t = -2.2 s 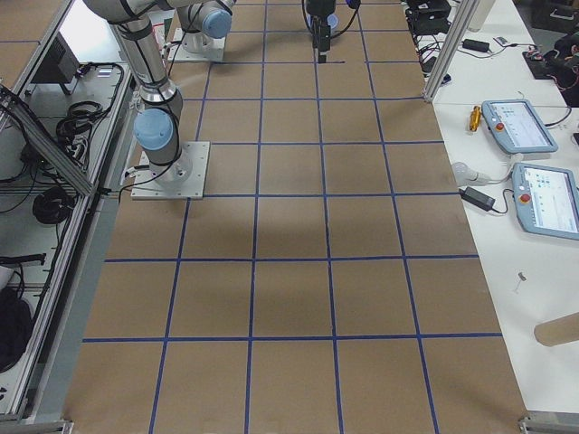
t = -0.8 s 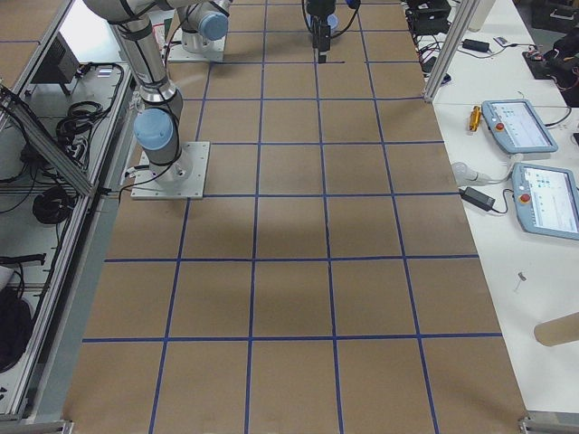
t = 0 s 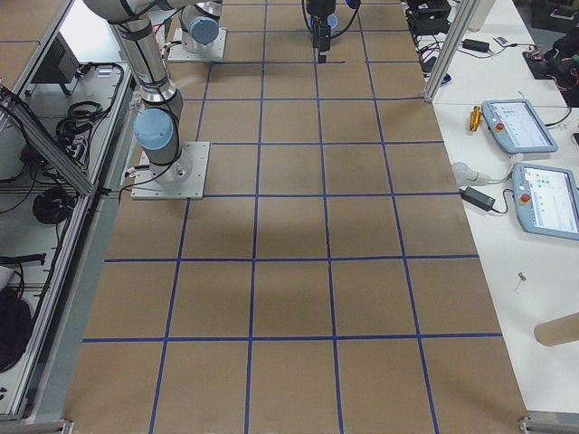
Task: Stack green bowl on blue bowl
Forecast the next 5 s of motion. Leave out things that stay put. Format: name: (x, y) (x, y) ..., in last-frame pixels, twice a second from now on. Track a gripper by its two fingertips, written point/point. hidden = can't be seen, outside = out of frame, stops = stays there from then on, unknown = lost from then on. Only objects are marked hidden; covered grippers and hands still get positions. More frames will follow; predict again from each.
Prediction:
green bowl: hidden hidden hidden (336, 5) (333, 10) (331, 16) stops
robot's left gripper: outside outside outside (323, 6)/(322, 7) (316, 12)/(316, 13) (312, 17)/(311, 18) (314, 16)/(311, 20) (322, 9)/(313, 18) (324, 3)/(319, 13) outside/(320, 8) outside

